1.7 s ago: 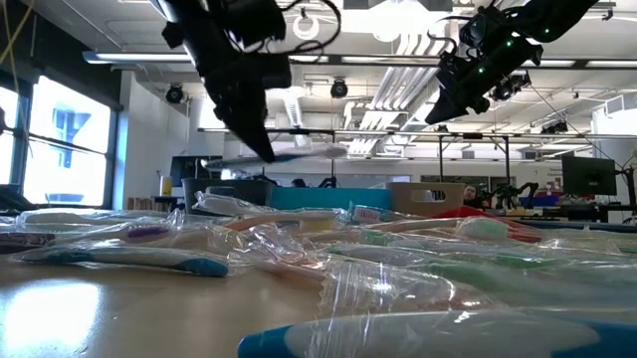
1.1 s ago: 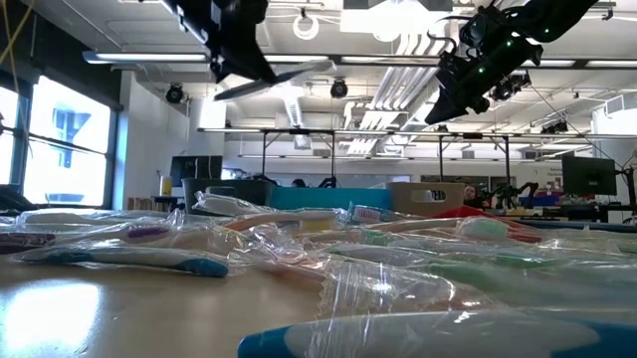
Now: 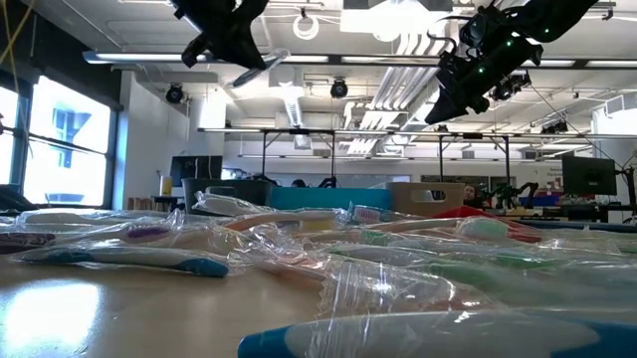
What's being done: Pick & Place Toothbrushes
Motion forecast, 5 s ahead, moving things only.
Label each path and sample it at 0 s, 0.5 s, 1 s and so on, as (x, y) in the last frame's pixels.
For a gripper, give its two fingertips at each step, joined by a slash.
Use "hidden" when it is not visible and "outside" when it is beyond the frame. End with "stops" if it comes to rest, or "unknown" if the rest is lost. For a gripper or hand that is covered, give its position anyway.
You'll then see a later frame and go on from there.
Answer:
wrapped blue and white toothbrush: (259, 68) (246, 102) (233, 136) (226, 157) hidden hidden hidden hidden hidden hidden hidden
robot's left gripper: (263, 69)/(263, 69) (257, 89)/(257, 88) (232, 139)/(234, 138) (236, 172)/(237, 172) (236, 187)/(237, 187) (234, 187)/(238, 187) (231, 188)/(240, 186) (260, 167)/(268, 165) (255, 119)/(260, 117) (257, 117)/(258, 116) (264, 109)/(264, 109)

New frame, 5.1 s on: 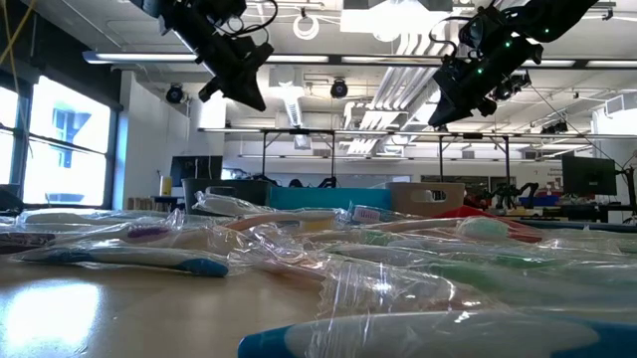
robot's left gripper: (264, 109)/(264, 109) (262, 103)/(263, 103) (253, 83)/(253, 83) (213, 99)/(213, 99) (204, 103)/(204, 103) (204, 109)/(205, 108) (198, 133)/(198, 133) (188, 124)/(188, 124) (156, 138)/(156, 138) (153, 148)/(153, 148) (149, 168)/(147, 166)

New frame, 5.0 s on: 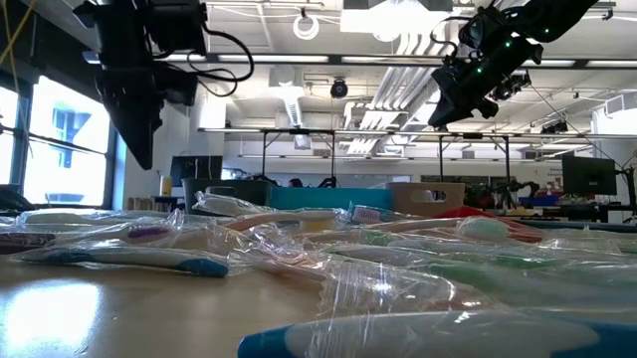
wrapped pale pink toothbrush: hidden hidden hidden hidden hidden hidden hidden hidden (138, 169) (263, 94) (283, 97)
robot's left gripper: (149, 168)/(147, 166) (141, 190)/(137, 188) (142, 205)/(136, 203) (145, 233)/(137, 235) (143, 240)/(138, 241) (136, 241)/(135, 241) (136, 242)/(135, 242) (146, 232)/(145, 232) (193, 165)/(192, 165) (291, 76)/(292, 75) (298, 62)/(299, 62)
robot's right gripper: (430, 124)/(433, 126) (430, 124)/(434, 126) (431, 126)/(435, 128) (431, 126)/(435, 128) (431, 126)/(435, 128) (432, 126)/(435, 128) (432, 126)/(435, 128) (432, 126)/(435, 128) (431, 126)/(435, 128) (430, 125)/(433, 127) (416, 111)/(419, 114)

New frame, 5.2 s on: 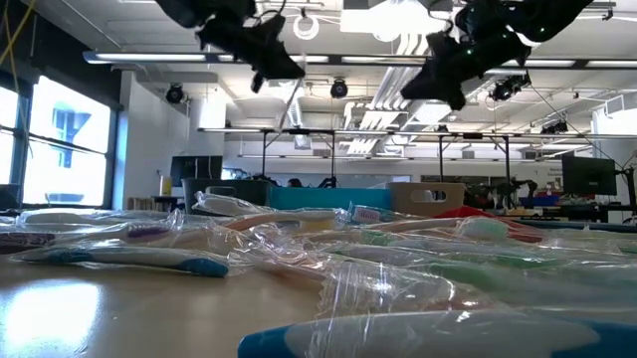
wrapped pale pink toothbrush: (292, 98) (317, 96) (321, 93) (329, 87) (335, 84) (332, 89) (330, 91) (331, 93) (333, 93) (340, 97) (368, 117)
robot's left gripper: (306, 77)/(307, 76) (328, 75)/(328, 74) (329, 72)/(329, 71) (340, 63)/(340, 61) (346, 58)/(346, 57) (344, 67)/(344, 66) (343, 70)/(343, 68) (341, 74)/(342, 73) (339, 81)/(342, 72) (340, 80)/(344, 69) (317, 96)/(322, 90)
robot's right gripper: (399, 91)/(400, 95) (352, 93)/(353, 97) (339, 83)/(345, 96) (329, 67)/(338, 81) (327, 69)/(335, 84) (327, 77)/(333, 87) (331, 83)/(332, 85) (331, 85)/(332, 87) (331, 85)/(332, 86) (336, 92)/(336, 93) (356, 99)/(357, 99)

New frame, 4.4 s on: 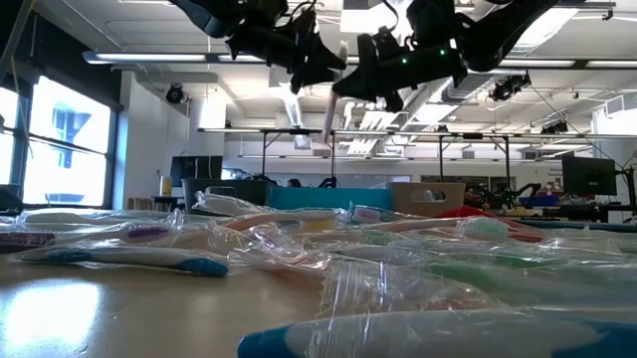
wrapped pale pink toothbrush: (334, 93) (362, 113) (390, 133) (408, 153) hidden hidden hidden hidden hidden hidden hidden
robot's left gripper: (341, 79)/(344, 68) (330, 89)/(334, 81) (310, 89)/(313, 82) (317, 94)/(320, 87) (325, 77)/(328, 69) (324, 81)/(327, 72) (327, 77)/(331, 67) (328, 81)/(332, 70) (328, 77)/(333, 65) (300, 80)/(303, 74) (309, 74)/(311, 68)
robot's right gripper: (334, 89)/(335, 90) (347, 98)/(347, 99) (391, 124)/(392, 125) (414, 158)/(415, 159) (406, 157)/(409, 159) (408, 158)/(420, 164) (399, 138)/(409, 146) (389, 98)/(394, 106) (387, 97)/(393, 105) (388, 98)/(393, 105) (396, 90)/(401, 97)

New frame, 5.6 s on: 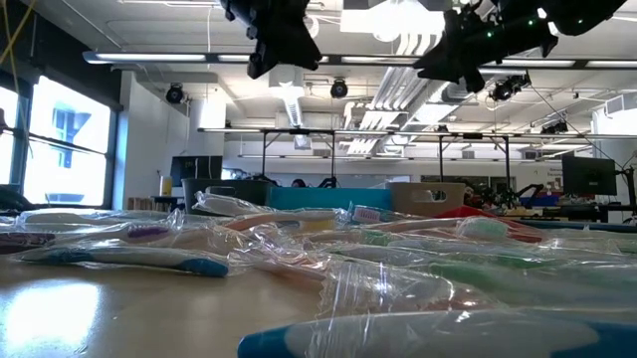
robot's left gripper: (317, 66)/(320, 59) (315, 75)/(319, 66) (307, 136)/(313, 130) (297, 177)/(309, 164) (294, 193)/(306, 184) (296, 217)/(309, 211) (293, 237)/(308, 233) (305, 235)/(320, 228) (303, 235)/(319, 228) stops
robot's right gripper: (414, 67)/(418, 75) (415, 73)/(420, 79) (416, 76)/(420, 82) (418, 85)/(423, 91) (420, 90)/(424, 96) (421, 92)/(425, 98) stops

